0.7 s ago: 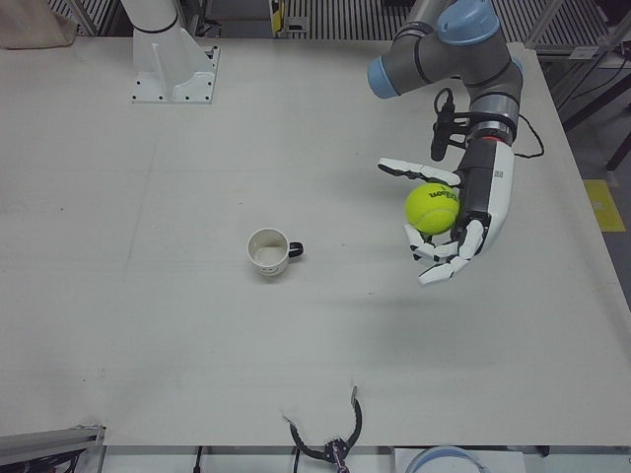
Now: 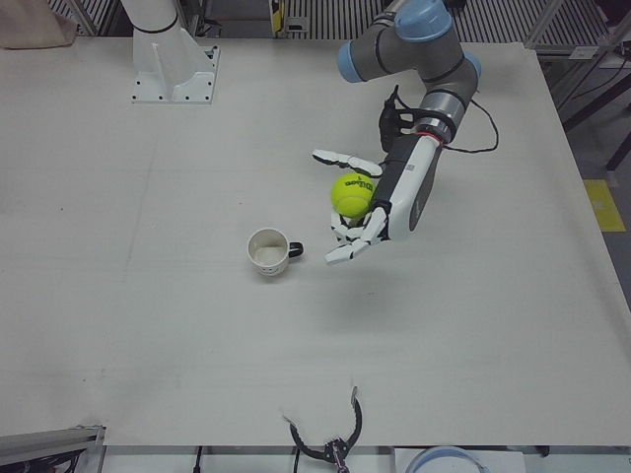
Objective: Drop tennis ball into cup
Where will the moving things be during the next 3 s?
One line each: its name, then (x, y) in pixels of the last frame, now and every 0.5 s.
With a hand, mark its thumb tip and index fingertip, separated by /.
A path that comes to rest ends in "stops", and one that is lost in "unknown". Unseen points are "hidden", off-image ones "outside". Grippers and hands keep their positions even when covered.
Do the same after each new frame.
yellow tennis ball: (353, 195) (319, 210) (285, 226) (271, 229) (261, 230) (266, 242) (269, 250)
white five-fingered robot hand: (314, 155)/(327, 260) (287, 171)/(291, 269) (259, 188)/(254, 277) (246, 196)/(241, 284) (236, 202)/(234, 290) (234, 204)/(234, 294) (234, 204)/(235, 296)

